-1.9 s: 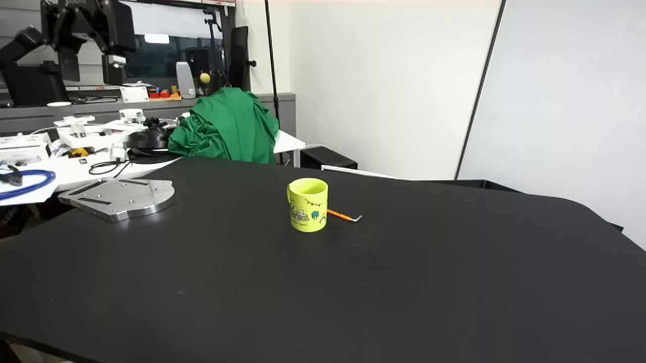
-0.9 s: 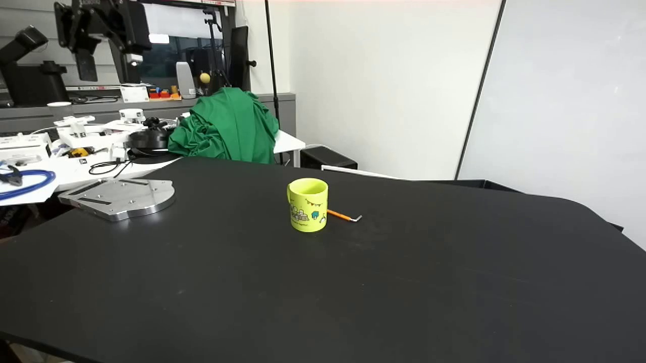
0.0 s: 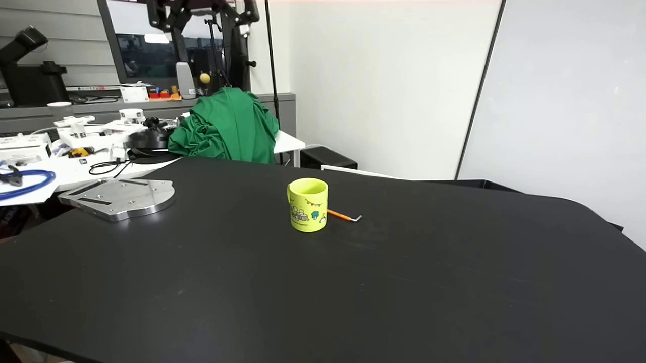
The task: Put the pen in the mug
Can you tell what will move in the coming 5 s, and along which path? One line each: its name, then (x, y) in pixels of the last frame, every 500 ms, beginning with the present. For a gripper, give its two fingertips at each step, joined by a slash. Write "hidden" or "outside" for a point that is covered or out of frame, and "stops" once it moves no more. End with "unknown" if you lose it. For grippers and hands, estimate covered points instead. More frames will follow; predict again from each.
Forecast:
gripper: (240, 56)/(186, 61) (314, 40)/(255, 48) (354, 31)/(317, 39) (355, 44)/(336, 51) (353, 51)/(336, 58) (353, 51)/(336, 58) (357, 74)/(341, 82) (362, 108)/(347, 119) (358, 131)/(343, 143) (357, 133)/(342, 145) (357, 179)/(342, 193)

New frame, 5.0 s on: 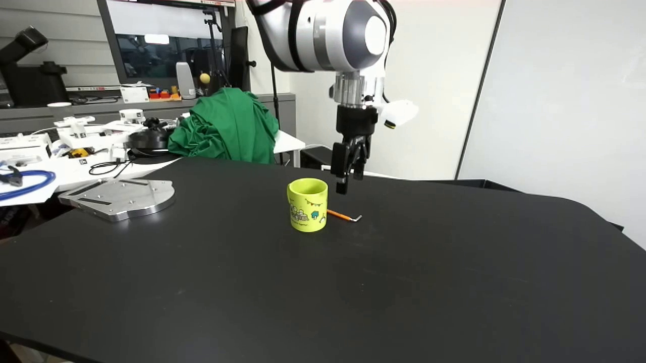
orange pen-like tool with bent metal tip: (334, 213) (334, 213) (334, 213) (334, 213) (334, 213) (334, 214) (334, 215) (332, 217) (342, 215) (356, 192) (360, 167)
gripper: (357, 179)/(342, 193) (363, 206)/(350, 224) (357, 207)/(344, 227) (352, 210)/(340, 230) (351, 212)/(338, 233) (352, 218)/(337, 238) (352, 222)/(339, 238) (350, 226)/(345, 232) (358, 227)/(354, 230) (380, 198)/(378, 201) (390, 157)/(389, 159)

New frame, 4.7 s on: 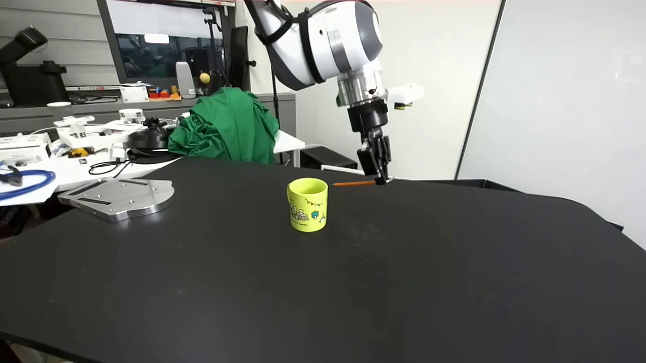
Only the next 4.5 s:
orange pen-like tool with bent metal tip: (361, 183) (359, 159) (357, 136) (349, 132) (340, 141) (331, 159) (326, 173) (321, 186) (316, 197) (314, 200)
gripper: (384, 184)/(381, 187) (391, 145)/(390, 147) (380, 123)/(379, 125) (370, 116)/(370, 117) (363, 123)/(362, 123) (353, 142)/(353, 143) (350, 161)/(350, 161) (342, 175)/(341, 176) (339, 179)/(338, 181) (335, 161)/(333, 165)

